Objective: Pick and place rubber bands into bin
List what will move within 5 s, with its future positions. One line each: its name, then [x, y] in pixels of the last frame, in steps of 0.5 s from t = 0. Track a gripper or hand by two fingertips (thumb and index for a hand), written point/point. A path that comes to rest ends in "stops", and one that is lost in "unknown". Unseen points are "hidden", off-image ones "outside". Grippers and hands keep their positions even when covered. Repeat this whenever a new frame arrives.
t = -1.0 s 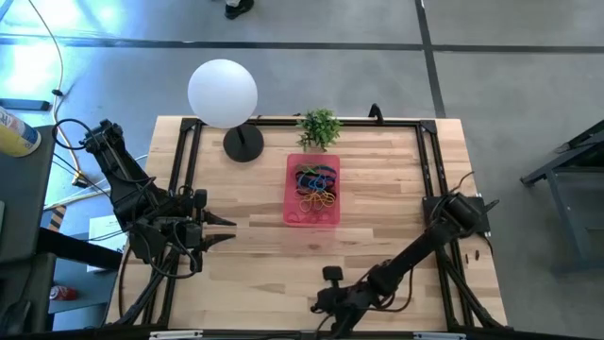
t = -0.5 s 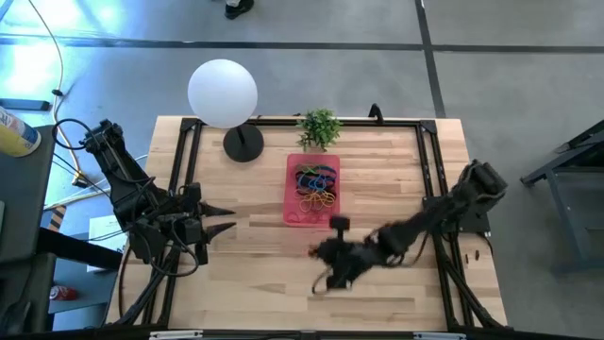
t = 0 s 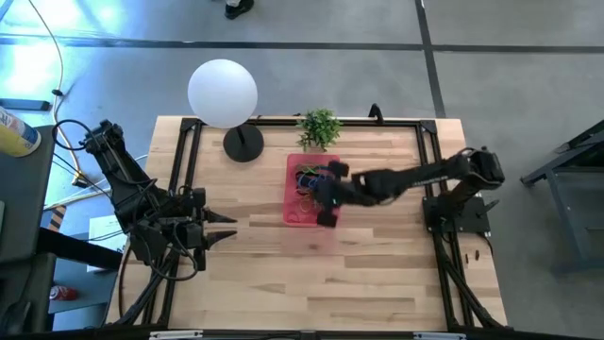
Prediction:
red rubber band: [304, 192] [310, 185] [316, 179] [322, 173] stops
robot's left gripper: [238, 223]/[238, 232] [238, 225]/[238, 234] [238, 227]/[237, 236] [244, 240]/[242, 248] [269, 194]/[268, 203] [254, 177]/[254, 186] [241, 178]/[242, 186] [226, 177]/[227, 185] [227, 179]/[227, 187] [228, 186]/[228, 194] [229, 189]/[228, 197]
robot's right gripper: [315, 195]/[315, 195] [315, 169]/[315, 168] [311, 178]/[312, 173] [314, 180]/[316, 169] [337, 184]/[339, 171] [363, 179]/[363, 166] [377, 187]/[376, 177] [375, 194]/[373, 185] [386, 193]/[384, 184] [383, 196]/[381, 188] [379, 197]/[379, 189]

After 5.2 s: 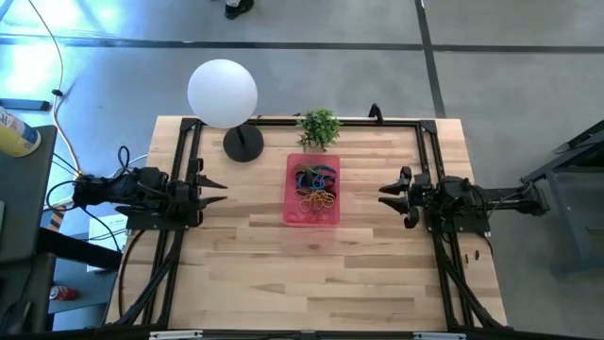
human hand: outside outside outside outside outside outside outside outside [7, 319]/[21, 322] [7, 315]/[27, 316] [8, 312]/[31, 313]
robot's left gripper: [229, 190]/[228, 197] [229, 190]/[229, 197] [232, 190]/[233, 198] [231, 193]/[232, 201] [237, 202]/[237, 209] [240, 207]/[238, 214] stops

